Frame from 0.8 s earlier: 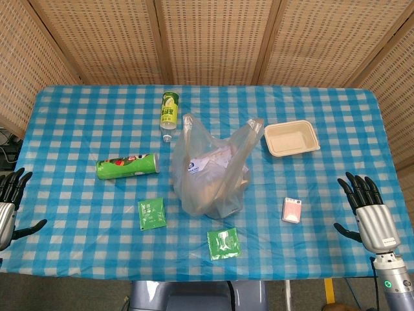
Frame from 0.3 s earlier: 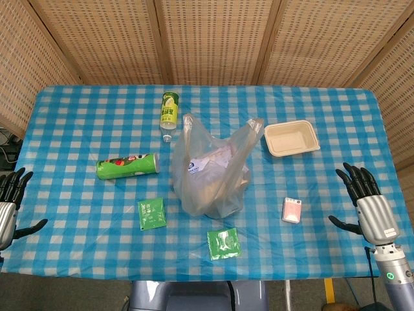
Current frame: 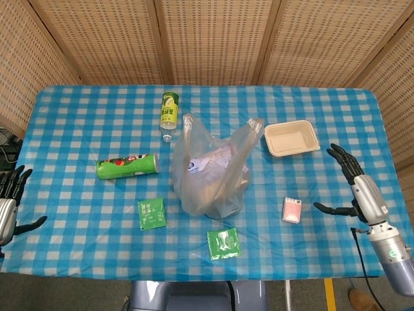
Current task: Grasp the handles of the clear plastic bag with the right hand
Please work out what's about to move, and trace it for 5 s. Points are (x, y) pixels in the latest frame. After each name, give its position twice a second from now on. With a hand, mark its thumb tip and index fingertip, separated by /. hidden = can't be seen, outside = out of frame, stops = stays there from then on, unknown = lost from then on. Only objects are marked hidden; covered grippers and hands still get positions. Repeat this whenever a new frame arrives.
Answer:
left hand: (47, 217)/(32, 170) (45, 214)/(28, 167) (44, 213)/(28, 166) (43, 213)/(27, 165) (43, 213)/(27, 165) (43, 212)/(27, 165) (43, 211)/(26, 164) (41, 210)/(25, 164) stops
right hand: (314, 204)/(327, 150) (272, 176)/(270, 123) (267, 177)/(262, 129) (267, 180)/(261, 133) (254, 181)/(243, 137) (232, 181)/(217, 140) (205, 180)/(190, 143) (187, 170)/(172, 137) (173, 160)/(159, 135) (169, 154)/(163, 140) (169, 151)/(175, 145)

